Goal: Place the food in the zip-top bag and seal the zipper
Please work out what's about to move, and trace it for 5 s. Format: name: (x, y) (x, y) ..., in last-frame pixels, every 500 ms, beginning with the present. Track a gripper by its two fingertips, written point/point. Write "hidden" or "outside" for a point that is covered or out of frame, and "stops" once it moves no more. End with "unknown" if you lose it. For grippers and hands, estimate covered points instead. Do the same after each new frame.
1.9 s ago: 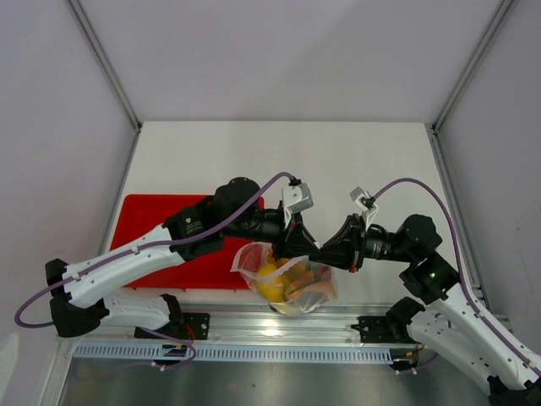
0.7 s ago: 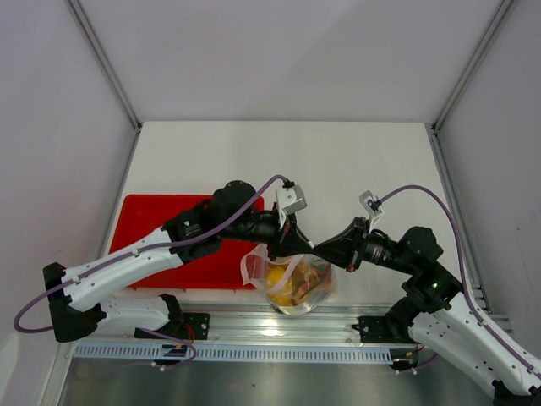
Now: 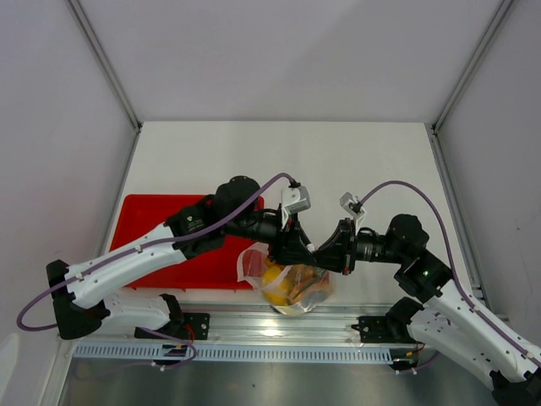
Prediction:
robot's left gripper: (314, 250)/(316, 261) (291, 239)/(297, 258) (296, 250)/(296, 250) (300, 254)/(300, 254) (301, 259)/(301, 259) (302, 260)/(302, 260) (303, 260)/(303, 260) (303, 260)/(303, 260) (305, 257)/(305, 257) (305, 257)/(305, 257) (305, 249)/(308, 261)
robot's right gripper: (304, 260)/(304, 260) (305, 255)/(305, 255) (306, 255)/(306, 255) (312, 248)/(315, 242) (317, 240)/(319, 234) (318, 247)/(318, 241) (316, 245)/(316, 243) (314, 243)/(314, 243) (312, 253)/(313, 247) (312, 253)/(313, 251) (313, 247)/(313, 247)

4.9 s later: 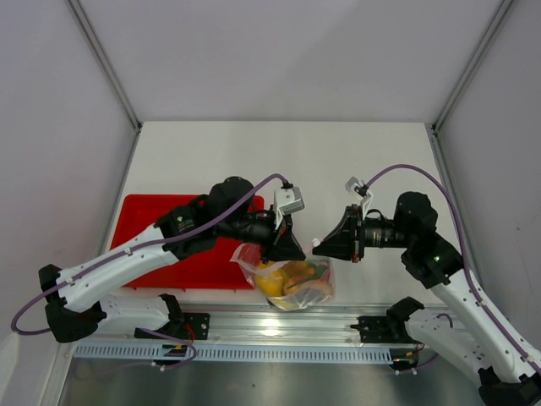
robot's left gripper: (305, 256)/(305, 257) (315, 236)/(317, 245) (318, 229)/(322, 242) (320, 233)/(322, 240) (320, 238)/(320, 238) (324, 232)/(324, 232) (315, 236)/(315, 236) (294, 251)/(294, 251) (297, 252)/(297, 252) (299, 255)/(299, 255) (301, 255)/(301, 255)
robot's right gripper: (313, 249)/(313, 249) (312, 247)/(312, 247) (311, 248)/(311, 248) (311, 248)/(311, 248) (311, 245)/(311, 245) (316, 234)/(316, 234) (320, 230)/(320, 230) (325, 221)/(325, 221) (317, 237)/(319, 227) (315, 252)/(315, 243) (311, 258)/(310, 252)

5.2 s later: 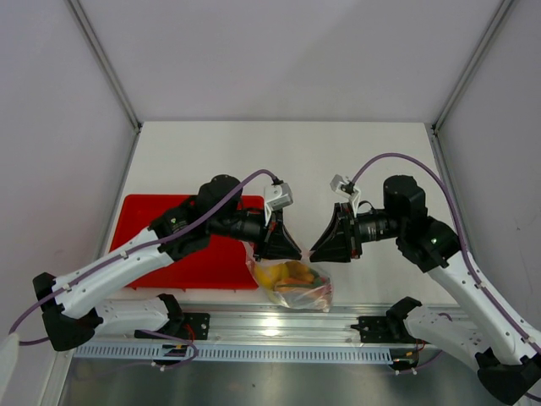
clear zip-top bag of toy food: (291, 275) (290, 276) (291, 273) (292, 270) (291, 270) (292, 270) (292, 268) (306, 255) (314, 245) (322, 243) (324, 242)
robot's left gripper: (301, 255)/(301, 255) (301, 255)/(301, 255) (302, 250)/(302, 250) (293, 244)/(293, 244) (272, 249)/(272, 249) (247, 255)/(247, 255) (245, 251)/(245, 252) (264, 205)/(288, 227) (251, 183)/(277, 205) (239, 219)/(259, 241) (231, 234)/(249, 254)
robot's right gripper: (310, 258)/(309, 253) (307, 254)/(307, 254) (308, 246)/(308, 246) (321, 233)/(321, 233) (330, 231)/(330, 231) (336, 230)/(336, 230) (338, 228)/(338, 228) (348, 214)/(348, 214) (358, 201)/(358, 201) (368, 205)/(375, 207) (359, 196)/(388, 205)

